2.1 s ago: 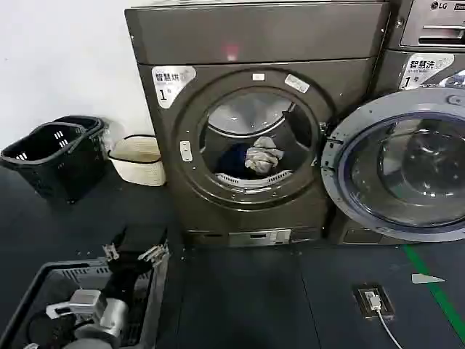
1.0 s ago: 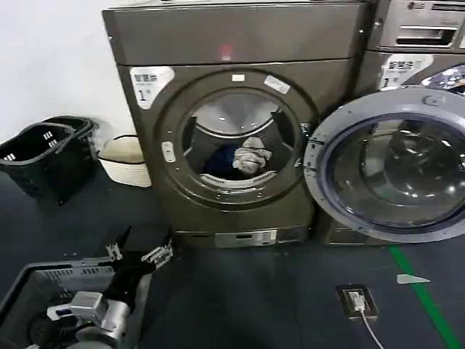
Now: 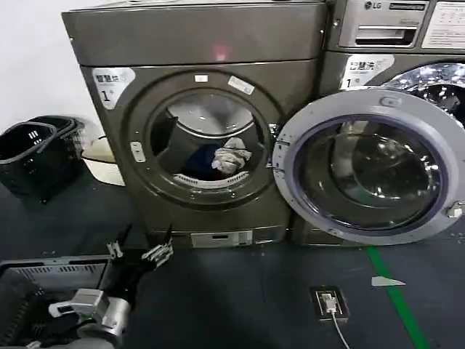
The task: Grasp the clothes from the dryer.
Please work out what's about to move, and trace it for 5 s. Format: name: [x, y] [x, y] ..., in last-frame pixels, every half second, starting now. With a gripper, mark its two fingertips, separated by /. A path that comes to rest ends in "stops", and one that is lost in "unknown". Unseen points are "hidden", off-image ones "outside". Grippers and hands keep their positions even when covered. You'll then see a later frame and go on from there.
dark blue garment: [203, 161] [191, 162] [186, 163] [183, 167] [180, 172] [180, 180] [179, 188] [178, 196] [177, 205] [175, 216] [174, 227]
beige crumpled garment: [230, 156] [217, 157] [212, 157] [211, 161] [210, 166] [210, 173] [210, 181] [210, 190] [210, 199] [209, 211] [206, 226]

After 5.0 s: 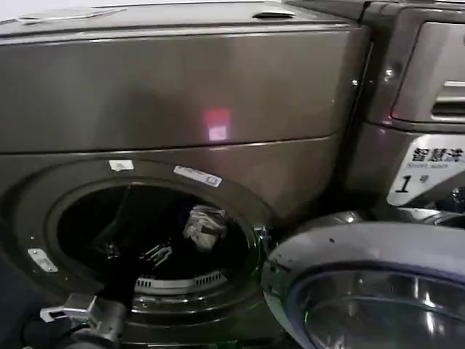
black two-finger gripper: [129, 222]/[170, 225] [136, 214]/[174, 217] [142, 191]/[177, 194] [160, 184]/[190, 188] [155, 191]/[185, 195] [150, 213]/[181, 215] [141, 229]/[173, 232] [149, 233]/[165, 235] [165, 225]/[170, 226] [173, 213]/[178, 214] [176, 202]/[182, 204]

